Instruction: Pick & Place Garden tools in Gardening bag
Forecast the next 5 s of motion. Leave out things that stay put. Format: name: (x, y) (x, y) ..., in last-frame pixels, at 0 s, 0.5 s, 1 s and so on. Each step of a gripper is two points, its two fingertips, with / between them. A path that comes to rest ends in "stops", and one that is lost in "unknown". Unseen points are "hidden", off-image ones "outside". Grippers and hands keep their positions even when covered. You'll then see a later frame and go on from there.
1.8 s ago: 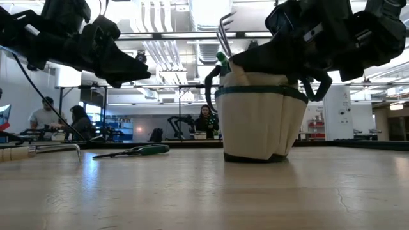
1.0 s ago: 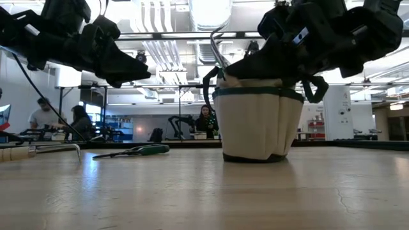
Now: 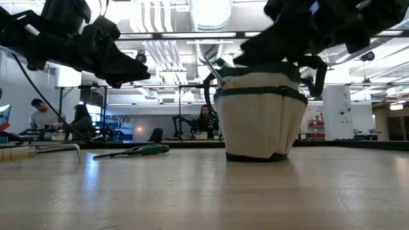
robot's right gripper: (240, 50)/(234, 62) (276, 2)/(265, 16) outside/(315, 1) (350, 32)/(342, 43) (361, 44)/(354, 54) outside outside outside outside outside outside

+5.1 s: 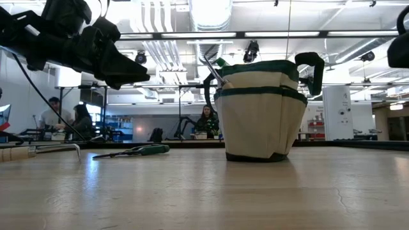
metal trowel with wooden handle: hidden hidden hidden hidden hidden hidden hidden hidden hidden (352, 33) (343, 21)
robot's right gripper: outside outside outside outside outside outside outside outside (396, 75)/(399, 77) (339, 27)/(341, 30) (335, 25)/(336, 28)

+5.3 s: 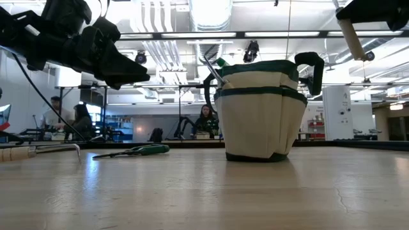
metal trowel with wooden handle: (344, 17) (351, 3) (333, 3) (315, 4) (312, 12) (313, 22) (311, 30) (301, 35) (292, 41) (292, 43) (296, 42)
robot's right gripper: (338, 17)/(339, 20) outside outside outside (314, 12)/(310, 16) (315, 18)/(311, 22) (307, 27)/(304, 31) (295, 31)/(292, 35) (286, 39)/(284, 42) (286, 40)/(284, 44) (293, 39)/(291, 42)

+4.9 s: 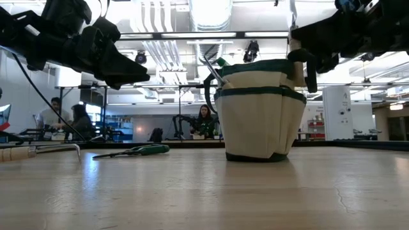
metal trowel with wooden handle: (295, 40) (301, 47) (297, 47) (289, 52) (285, 69) (283, 80) (283, 90) (284, 91) (286, 90) (288, 89) (291, 90)
robot's right gripper: (290, 37)/(288, 41) (296, 46)/(294, 50) (293, 45)/(291, 48) (285, 50)/(283, 54) (276, 69)/(275, 72) (277, 82)/(276, 84) (279, 93)/(278, 96) (279, 93)/(279, 96) (280, 92)/(278, 97) (281, 84)/(278, 92) (287, 85)/(284, 90)

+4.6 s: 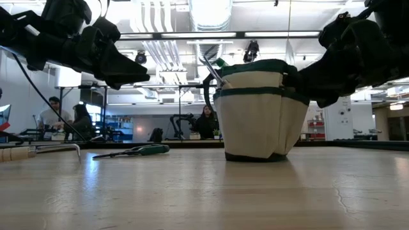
metal trowel with wooden handle: (288, 89) (291, 90) (295, 91) (298, 92) (301, 92) stops
robot's left gripper: (150, 79)/(147, 73) (150, 80)/(147, 73) (150, 80)/(147, 73) (150, 80)/(147, 73) (150, 80)/(147, 73) (150, 80)/(147, 73) (150, 80)/(147, 73) (150, 80)/(147, 73) (149, 80)/(147, 73) (149, 80)/(147, 73) (151, 73)/(149, 64)
robot's right gripper: (282, 85)/(280, 92) (288, 85)/(286, 90) (285, 83)/(283, 86) (282, 79)/(281, 81) (288, 63)/(286, 67) (295, 21)/(293, 28) (317, 10)/(314, 15) (327, 34)/(327, 34) (335, 58)/(335, 58) (334, 60)/(334, 60) (326, 77)/(326, 77)

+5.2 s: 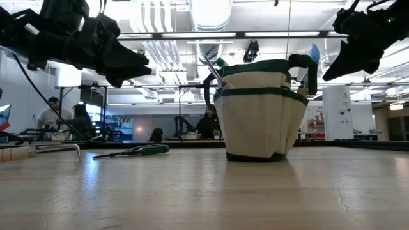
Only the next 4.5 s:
hand rake with wooden handle: (231, 90) (231, 90) (231, 90) (231, 90) (231, 90) (231, 90) (231, 90) (231, 90) (228, 89) (223, 88)
robot's left gripper: (151, 73)/(149, 64) (152, 68)/(149, 58) (152, 68)/(149, 58) (152, 60)/(147, 48) (138, 42)/(138, 41) (156, 60)/(156, 60) (198, 49)/(198, 49) (201, 45)/(199, 44) stops
robot's right gripper: (324, 79)/(324, 79) (324, 92)/(324, 92) (305, 101)/(305, 101) (286, 115)/(286, 115) (278, 113)/(278, 113) (269, 99)/(269, 99) (263, 115)/(263, 115) (254, 112)/(254, 112) (261, 112)/(261, 112) (260, 109)/(260, 109)

